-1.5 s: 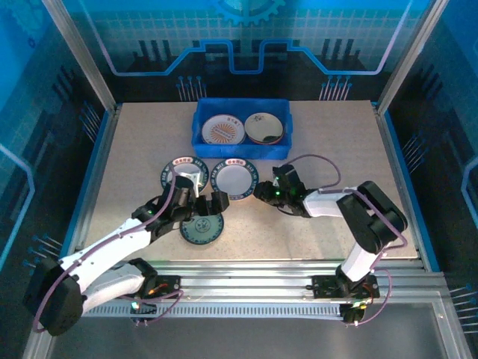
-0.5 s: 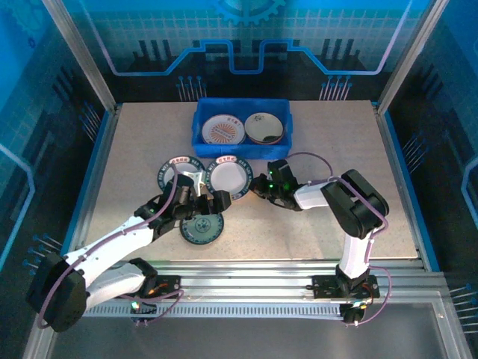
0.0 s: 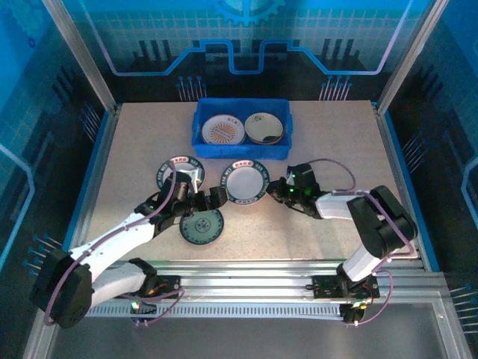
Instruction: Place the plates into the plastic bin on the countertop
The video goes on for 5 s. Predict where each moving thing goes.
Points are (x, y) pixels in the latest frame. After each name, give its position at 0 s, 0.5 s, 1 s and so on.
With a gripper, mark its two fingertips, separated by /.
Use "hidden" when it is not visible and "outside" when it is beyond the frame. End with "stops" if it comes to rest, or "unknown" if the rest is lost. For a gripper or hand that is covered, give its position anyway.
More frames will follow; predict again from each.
white plate with green lettered rim: (245, 182) (249, 184) (253, 186) (259, 177) (274, 159) (278, 135) (267, 117) (246, 110) (235, 115) (230, 121) (227, 127)
robot's left gripper: (205, 198)/(226, 194) (216, 195)/(228, 192) (232, 184)/(232, 184) (233, 181)/(233, 181) (214, 183)/(231, 179) (210, 191)/(228, 186) (208, 187)/(226, 182) (204, 178)/(218, 170) (200, 173)/(215, 164) (199, 176)/(214, 166) (198, 176)/(213, 166)
robot's right gripper: (266, 189)/(266, 189) (268, 192)/(269, 193) (265, 193)/(271, 199) (267, 187)/(268, 188) (288, 168)/(289, 169) (292, 142)/(293, 143) (277, 122)/(278, 122) (255, 112)/(256, 113) (241, 124)/(241, 125) (235, 126)/(238, 129) (233, 125)/(241, 129)

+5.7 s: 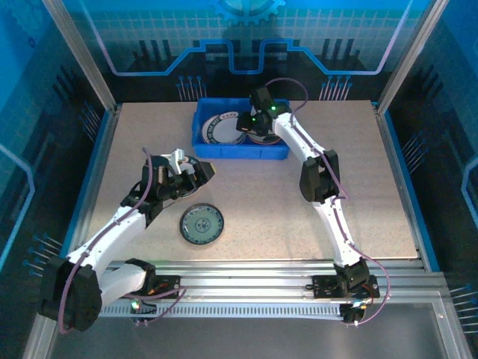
green patterned plate: (202, 224) (202, 224) (202, 224) (202, 224) (202, 224) (202, 224) (201, 225) (201, 225) (203, 221) (209, 208) (214, 195)
robot's left gripper: (198, 178)/(214, 169) (199, 178)/(215, 168) (194, 186)/(212, 177) (185, 206)/(205, 198) (184, 232)/(204, 222) (182, 243)/(202, 231) (181, 245)/(201, 233) (181, 243)/(201, 232) (182, 236)/(201, 226) (196, 217)/(198, 216) (199, 205)/(199, 204)
robot's right gripper: (239, 129)/(249, 131) (239, 131)/(250, 133) (239, 132)/(248, 134) (225, 179)/(232, 178) (221, 206)/(230, 205) (222, 219)/(230, 218) (218, 220)/(224, 220) (220, 222)/(221, 222) (230, 220)/(230, 220) (232, 214)/(232, 214) (231, 207)/(238, 209)

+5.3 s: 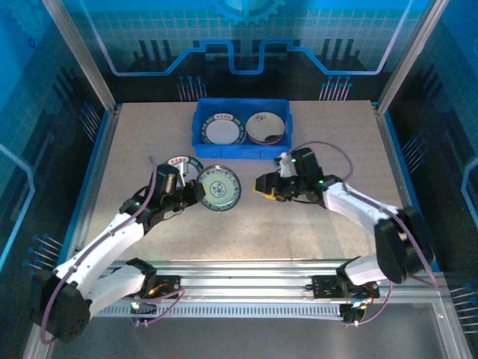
green patterned plate: (218, 188) (237, 149) (254, 120) (260, 122) (263, 122) (264, 124) stops
robot's left gripper: (203, 190)/(204, 190) (220, 150)/(221, 150) (240, 118)/(241, 118) (247, 127)/(247, 126) (250, 124)/(251, 123) (248, 124)/(255, 120) (243, 125)/(254, 120) (236, 124)/(249, 118) (220, 152)/(234, 147) (209, 179)/(227, 171) (195, 192)/(213, 182)
robot's right gripper: (253, 188)/(261, 193) (280, 182)/(288, 188) (283, 184)/(292, 190) (283, 185)/(291, 191) (283, 186)/(291, 193) (282, 187)/(290, 193) (280, 187)/(288, 193) (268, 181)/(277, 186) (245, 179)/(255, 182) (235, 186)/(246, 188) (214, 189)/(223, 191)

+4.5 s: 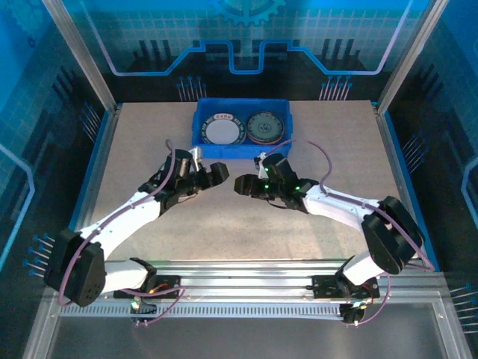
white plate with green lettered rim: (181, 176) (181, 176) (181, 176) (180, 176) (179, 176) (177, 176) (196, 182) (219, 189) (222, 193) (218, 192) (219, 186)
robot's left gripper: (208, 179)/(227, 172) (195, 192)/(213, 183) (181, 210)/(196, 197) (178, 211)/(192, 197) (176, 213)/(190, 198) (175, 213)/(189, 198) (175, 213)/(190, 199) (178, 205)/(193, 191) (188, 195)/(197, 186) (194, 186)/(194, 186) (195, 184)/(196, 183)
robot's right gripper: (235, 186)/(245, 188) (214, 189)/(223, 191) (202, 182)/(209, 185) (199, 181)/(205, 184) (196, 179)/(202, 181) (199, 180)/(201, 181) (209, 187)/(210, 187) (245, 194)/(246, 194) (246, 194)/(247, 194) (242, 194)/(243, 194) (232, 184)/(235, 186)

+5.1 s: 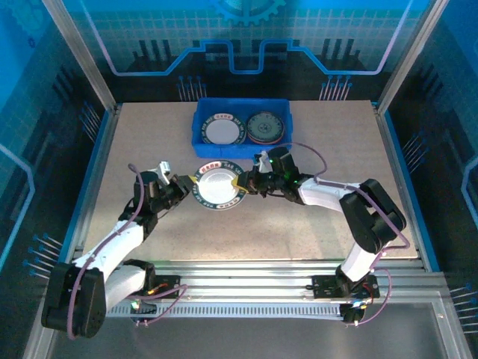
white plate with green lettered rim: (220, 185) (224, 157) (228, 130) (229, 117) (225, 120) (222, 123) (225, 125) stops
robot's left gripper: (195, 180)/(195, 180) (189, 189)/(202, 175) (188, 185)/(201, 173) (188, 185)/(201, 173) (187, 186)/(201, 174) (187, 186)/(201, 175) (188, 187)/(201, 175) (188, 187)/(202, 175) (189, 186)/(202, 174) (189, 170)/(208, 163) (194, 164)/(217, 164)
robot's right gripper: (234, 184)/(234, 185) (239, 172)/(239, 173) (248, 125)/(249, 125) (242, 118)/(243, 119) (238, 121)/(239, 121) (233, 123)/(234, 124) (230, 119)/(239, 126) (238, 122)/(249, 126) (236, 122)/(247, 126) (244, 124)/(265, 128) (286, 165)/(313, 163)

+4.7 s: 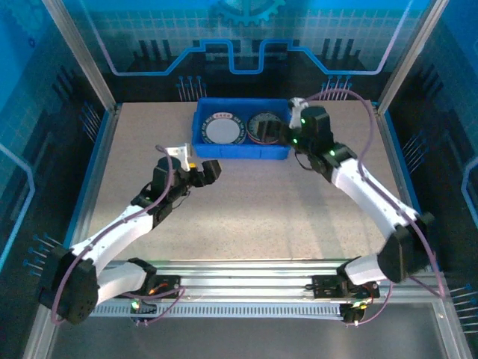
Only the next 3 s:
robot's left gripper: (195, 165)/(217, 163) (183, 162)/(208, 164) (143, 166)/(170, 162) (151, 170)/(175, 167) stops
robot's right gripper: (261, 126)/(284, 127) (300, 175)/(328, 174) (316, 174)/(345, 175) (322, 169)/(349, 172) (313, 166)/(338, 165) stops

